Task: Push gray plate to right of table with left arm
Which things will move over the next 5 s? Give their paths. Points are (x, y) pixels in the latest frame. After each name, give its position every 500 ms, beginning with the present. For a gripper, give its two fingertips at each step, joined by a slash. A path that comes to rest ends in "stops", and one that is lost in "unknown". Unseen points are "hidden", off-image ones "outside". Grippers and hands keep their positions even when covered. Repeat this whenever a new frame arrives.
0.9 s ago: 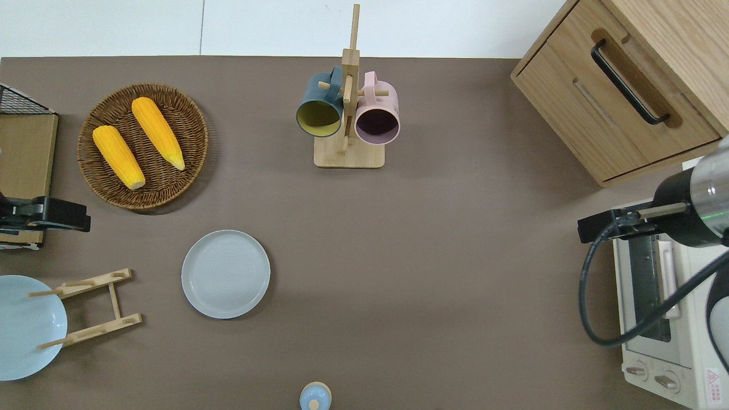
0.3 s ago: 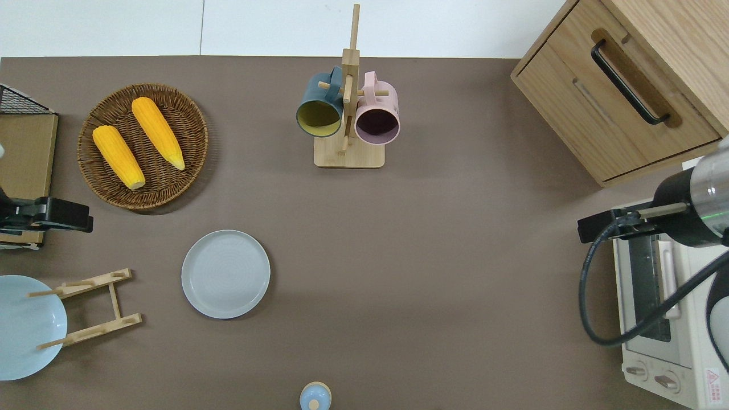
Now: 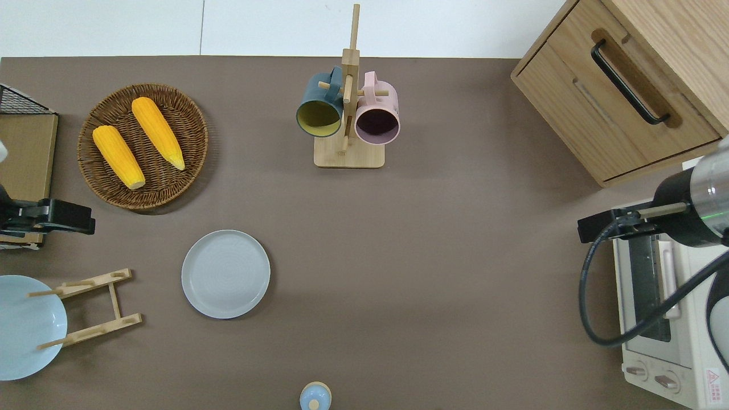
gray plate: (226, 273) (226, 273) (226, 273) (226, 273) (226, 273) (226, 273) (226, 276) (233, 278) (288, 277) (363, 272) (412, 272)
left gripper: (95, 220)/(93, 232) (112, 228)/(111, 240) (150, 238)/(150, 254) (186, 266)/(186, 279) (203, 279)/(203, 290) (210, 280)/(210, 290) (203, 279)/(203, 290) (207, 278)/(207, 289) (266, 275)/(266, 286) (346, 271)/(347, 282) (398, 271)/(399, 282)

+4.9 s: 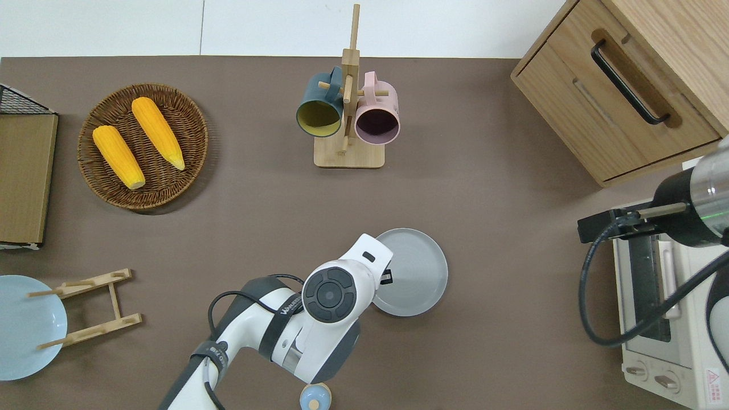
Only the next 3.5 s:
gray plate: (406, 272) (431, 271) stops
left gripper: (391, 271)/(392, 282) (418, 271)/(420, 281) (426, 269)/(427, 280) (409, 259)/(410, 270) (377, 241)/(378, 254) (300, 223)/(300, 237) (222, 217)/(221, 233) (159, 213)/(158, 230)

